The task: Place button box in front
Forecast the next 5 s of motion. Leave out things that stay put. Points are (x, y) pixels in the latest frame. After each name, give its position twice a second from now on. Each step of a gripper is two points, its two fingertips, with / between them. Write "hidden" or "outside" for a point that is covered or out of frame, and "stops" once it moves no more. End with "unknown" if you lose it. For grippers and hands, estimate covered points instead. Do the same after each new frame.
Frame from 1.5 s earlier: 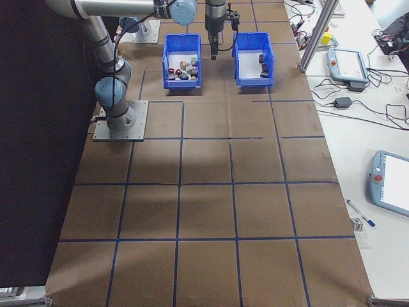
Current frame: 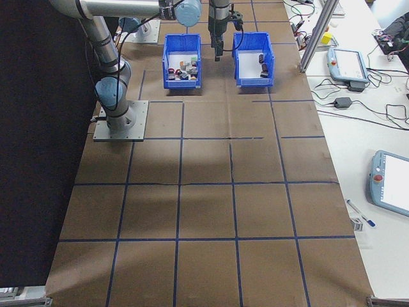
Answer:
blue bin with coloured buttons: (182, 61) (182, 61) (182, 61) (182, 61) (182, 61) (182, 61) (182, 62) (181, 62) (180, 63) (204, 54) (231, 47)
blue bin with black parts: (254, 59) (254, 59) (254, 59) (254, 59) (254, 59) (254, 59) (256, 61) (265, 66) (274, 70) (265, 90) (252, 108)
right gripper: (218, 56)/(217, 61) (226, 47)/(235, 51) (234, 38)/(253, 41) (233, 41)/(252, 43) (229, 46)/(247, 47) (229, 50)/(242, 50) (235, 52)/(241, 52) (243, 55)/(248, 55) (252, 58)/(256, 58) (243, 75)/(247, 75) (230, 92)/(234, 92)
left gripper: outside outside outside outside outside (156, 43)/(172, 43) (158, 49)/(172, 49) (161, 49)/(170, 50) (163, 50)/(167, 50) (186, 39)/(189, 39) (212, 31)/(215, 31)

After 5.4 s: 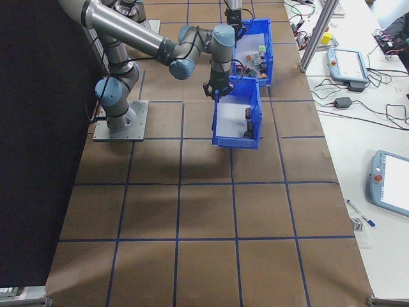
blue bin with coloured buttons: (252, 52) (256, 57) stops
blue bin with black parts: (237, 113) (236, 111) (234, 111) (232, 110) (230, 109) (219, 100) (209, 87) (201, 76) (200, 71) (198, 67) (198, 68)
right gripper: (215, 98)/(219, 98) (212, 99)/(216, 99) (211, 98)/(214, 98) (209, 98)/(213, 98) (207, 97)/(211, 97) (197, 87)/(201, 87) (188, 74)/(192, 74) (181, 63)/(184, 63) (179, 60)/(182, 60) (177, 57)/(180, 57) (178, 53)/(189, 53)
left gripper: (234, 40)/(237, 40) (236, 43)/(241, 43) (234, 42)/(243, 41) (233, 39)/(246, 38) (231, 37)/(249, 35) (219, 12)/(233, 17) outside outside outside outside outside

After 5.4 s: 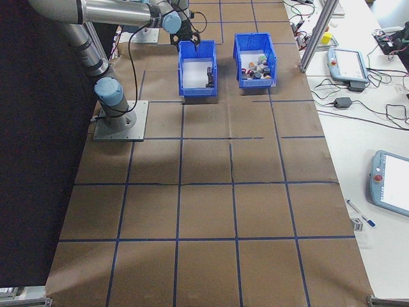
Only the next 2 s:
right gripper: (178, 50)/(196, 49) (191, 55)/(208, 58) (199, 56)/(212, 61) (204, 56)/(211, 61) (209, 56)/(210, 61)

